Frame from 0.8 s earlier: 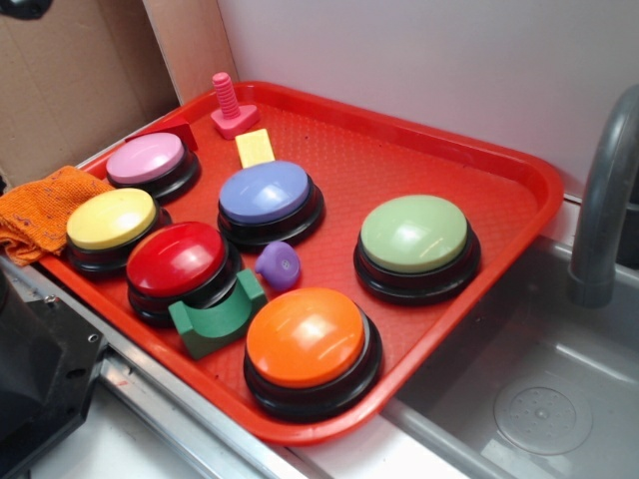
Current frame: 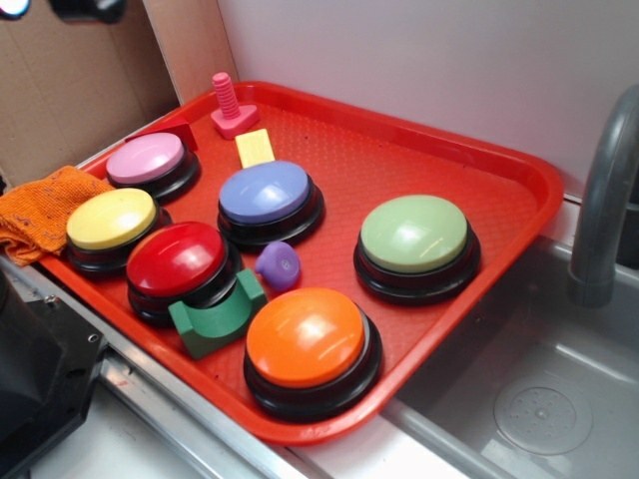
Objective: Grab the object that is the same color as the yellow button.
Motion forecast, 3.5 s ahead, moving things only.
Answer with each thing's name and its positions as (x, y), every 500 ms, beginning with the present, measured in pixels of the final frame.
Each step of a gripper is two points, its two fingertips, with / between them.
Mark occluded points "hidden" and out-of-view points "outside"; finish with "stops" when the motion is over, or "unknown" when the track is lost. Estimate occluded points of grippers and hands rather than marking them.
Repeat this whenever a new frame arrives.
yellow block: (257, 153) (257, 153) (257, 153) (257, 153) (257, 153) (263, 154) (263, 155) (244, 133)
robot's right gripper: (28, 26)/(102, 29) (107, 68)/(189, 58) (175, 110)/(247, 96) (208, 140)/(274, 127) (230, 150)/(293, 139) (244, 151)/(305, 138) (247, 152)/(294, 143) (222, 104)/(273, 102)

